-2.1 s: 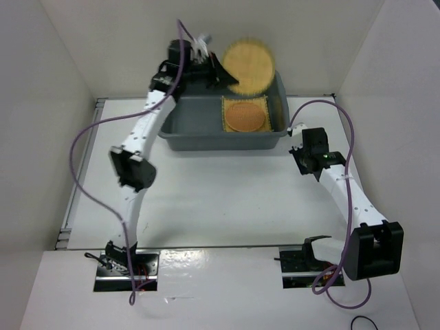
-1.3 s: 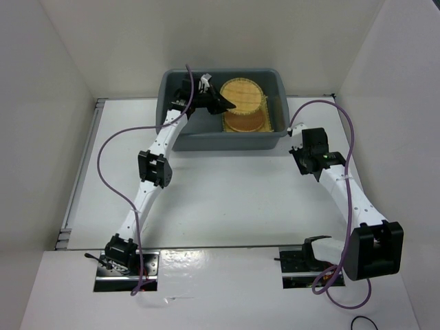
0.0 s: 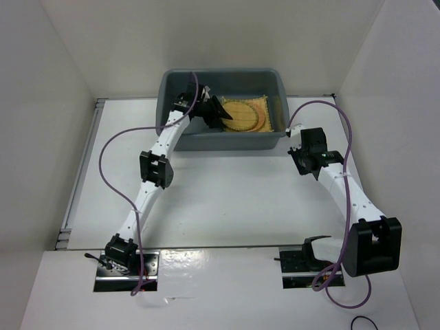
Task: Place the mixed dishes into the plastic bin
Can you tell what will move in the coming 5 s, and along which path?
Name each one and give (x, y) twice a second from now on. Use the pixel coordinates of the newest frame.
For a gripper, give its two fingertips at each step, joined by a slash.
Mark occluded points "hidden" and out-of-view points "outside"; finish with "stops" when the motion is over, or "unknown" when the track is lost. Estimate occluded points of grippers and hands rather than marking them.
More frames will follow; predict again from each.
round woven bamboo plate: (239, 115) (240, 116) (239, 116) (239, 116) (239, 116) (242, 116) (247, 114) stops
robot's left gripper: (226, 126)/(232, 119) (225, 127)/(234, 123) (212, 120)/(212, 120) (201, 112)/(201, 112) (210, 121)/(210, 121) (223, 121)/(223, 121) (233, 129)/(233, 129) (224, 93)/(224, 93) (171, 112)/(171, 112) (148, 168)/(157, 168) (136, 174)/(161, 171)
robot's right gripper: (302, 167)/(302, 167) (302, 167)/(302, 167) (302, 167)/(302, 167) (301, 167)/(301, 167) (301, 168)/(301, 168) (301, 168)/(301, 168) (301, 168)/(301, 168) (308, 168)/(311, 166) (339, 177)/(348, 176) (357, 198)/(364, 197) (346, 201)/(354, 198)

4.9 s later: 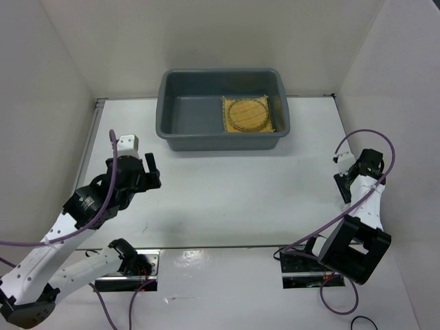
clear plastic cup: (351, 204) hidden hidden (347, 206) (346, 206) hidden hidden hidden hidden hidden (206, 131)
robot's left gripper: (135, 174)/(159, 172) (134, 174)/(161, 171) (134, 173)/(160, 170) (134, 174)/(160, 171) (133, 174)/(159, 171) (133, 174)/(160, 170) (135, 174)/(161, 171) (135, 172)/(161, 169) (137, 172)/(163, 169) (152, 174)/(177, 173) (142, 171)/(167, 168)
robot's right gripper: (348, 200)/(355, 198) (341, 205)/(347, 203) (345, 202)/(349, 201) (344, 194)/(353, 190) (338, 204)/(345, 200) (339, 208)/(339, 208) (314, 127)/(314, 127) (231, 82)/(231, 82) (206, 130)/(206, 130) (208, 131)/(208, 129) (214, 108)/(220, 97)

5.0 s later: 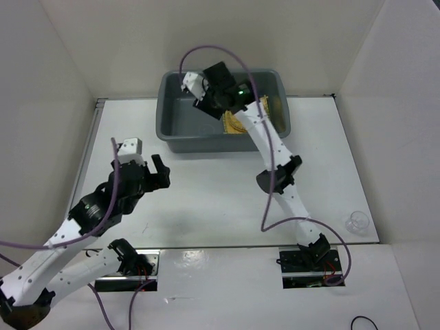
robot's left gripper: (143, 171)/(168, 168) (138, 172)/(163, 168) (151, 161)/(157, 160) (154, 168)/(168, 168) (151, 173)/(174, 176) (152, 173)/(174, 176) (152, 173)/(174, 176) (150, 173)/(173, 175) (143, 173)/(167, 173) (121, 172)/(145, 166) (134, 173)/(158, 167)
robot's right gripper: (212, 113)/(217, 102) (270, 130)/(276, 122) (300, 158)/(305, 153) (339, 213)/(356, 206) (357, 228)/(374, 220) (353, 225)/(366, 217) (350, 226)/(359, 219) (352, 219)/(352, 219) (323, 151)/(323, 151) (258, 89)/(258, 89) (221, 112)/(221, 112)

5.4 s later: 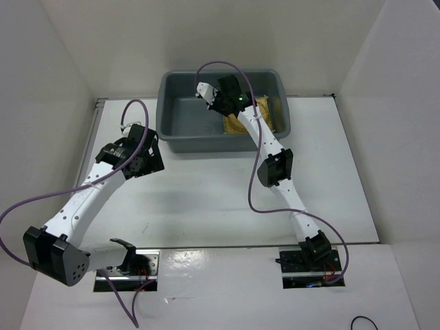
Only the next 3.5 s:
robot's left gripper: (133, 174)/(157, 167) (131, 173)/(154, 166) (128, 173)/(151, 165) (123, 177)/(146, 168) (123, 177)/(146, 168) (133, 170)/(156, 163) (135, 160)/(157, 154) (140, 162)/(164, 158)
robot's right gripper: (219, 110)/(219, 110) (214, 118)/(214, 118) (211, 122)/(211, 120) (206, 124)/(207, 118) (204, 104)/(212, 90) (226, 92)/(244, 76) (288, 150)/(308, 133) (320, 187)/(344, 177)

